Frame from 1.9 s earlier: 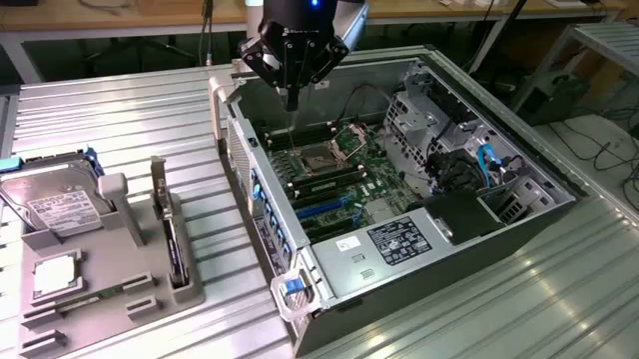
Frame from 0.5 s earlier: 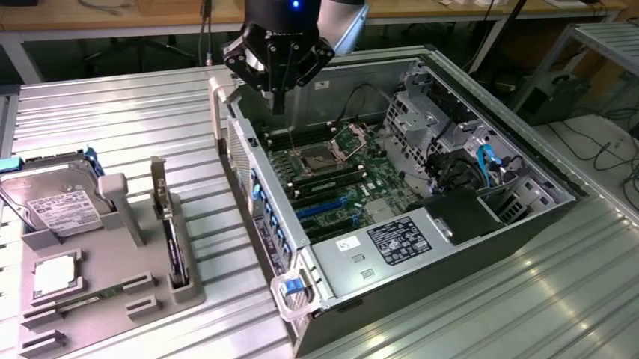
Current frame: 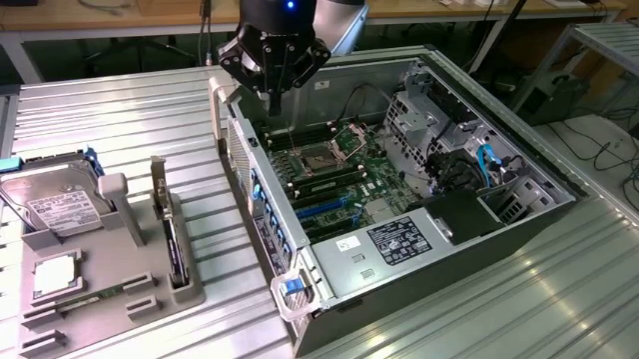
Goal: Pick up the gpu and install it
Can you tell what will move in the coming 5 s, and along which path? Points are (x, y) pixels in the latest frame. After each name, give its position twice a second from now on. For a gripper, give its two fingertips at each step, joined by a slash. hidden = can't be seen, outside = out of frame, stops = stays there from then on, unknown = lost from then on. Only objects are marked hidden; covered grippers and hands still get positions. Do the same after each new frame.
gripper: (273, 111)/(272, 111) (265, 114)/(264, 114) (261, 117)/(260, 117) (257, 119)/(257, 119) (254, 121)/(254, 121) (249, 124)/(249, 124) (244, 126)/(243, 126) (239, 128)/(238, 128) (234, 130)/(233, 130) (228, 132)/(228, 132) (223, 134)/(223, 134)

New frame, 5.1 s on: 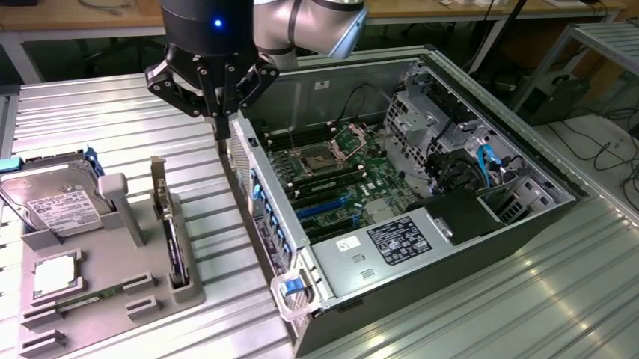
gripper: (222, 134)/(222, 134) (216, 137)/(215, 137) (211, 139)/(210, 139) (206, 141)/(205, 141) (199, 144)/(198, 144) (192, 147)/(192, 147) (187, 150)/(186, 150) (181, 153)/(180, 153) (175, 156)/(175, 156) (167, 159)/(166, 159) (159, 160)/(159, 160)

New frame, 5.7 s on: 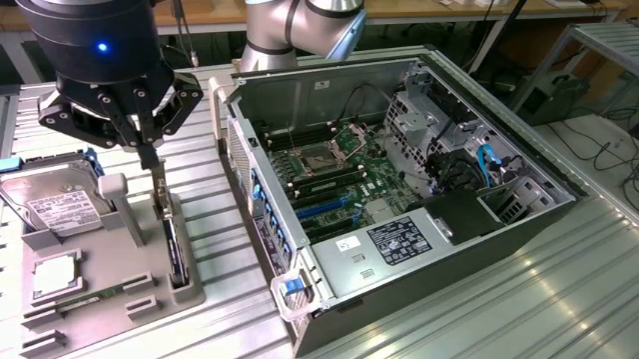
gripper: (150, 162)/(150, 162) (146, 163)/(146, 163) (146, 163)/(146, 163) (146, 163)/(146, 163) (146, 163)/(146, 163) (148, 162)/(143, 164) (161, 159)/(130, 167) (169, 155)/(120, 168) (175, 153)/(113, 168) (177, 157)/(115, 171) (178, 161)/(117, 176)

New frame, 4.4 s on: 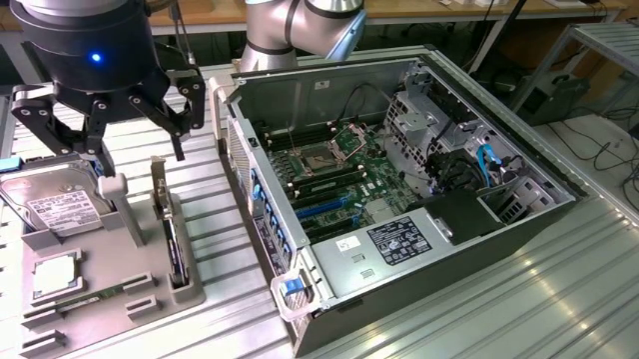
gripper: (177, 156)/(114, 170) (178, 161)/(116, 175) (178, 163)/(117, 178) (179, 167)/(118, 182) (180, 172)/(121, 187) (181, 176)/(123, 191) (182, 179)/(123, 194) (187, 180)/(118, 198) (189, 183)/(120, 200) (190, 187)/(122, 203) (191, 192)/(124, 209)

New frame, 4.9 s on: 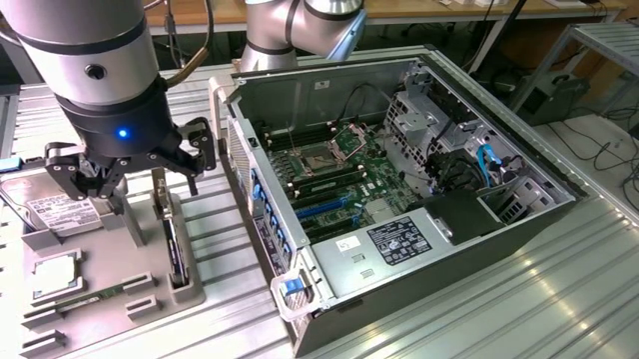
gripper: (190, 191)/(123, 207) (191, 195)/(126, 212) (192, 198)/(127, 216) (193, 201)/(128, 219) (194, 205)/(130, 223) (194, 209)/(131, 227) (194, 213)/(132, 230) (193, 214)/(132, 230) (194, 217)/(134, 233) (196, 220)/(136, 237) (198, 224)/(138, 240)

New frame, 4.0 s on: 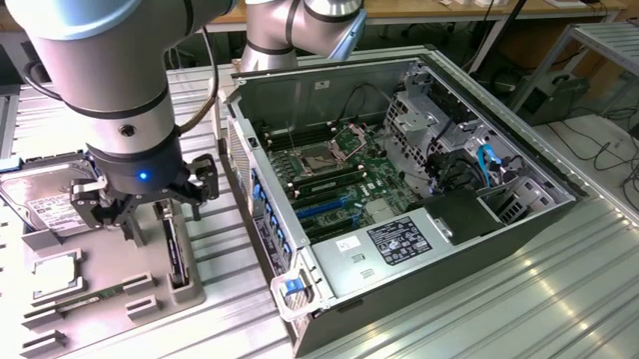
gripper: (194, 217)/(134, 233) (196, 220)/(136, 237) (198, 224)/(138, 240) (199, 226)/(140, 243) (201, 227)/(142, 244) (201, 229)/(144, 245) (201, 230)/(145, 246) (201, 231)/(146, 247) (201, 231)/(146, 247) stops

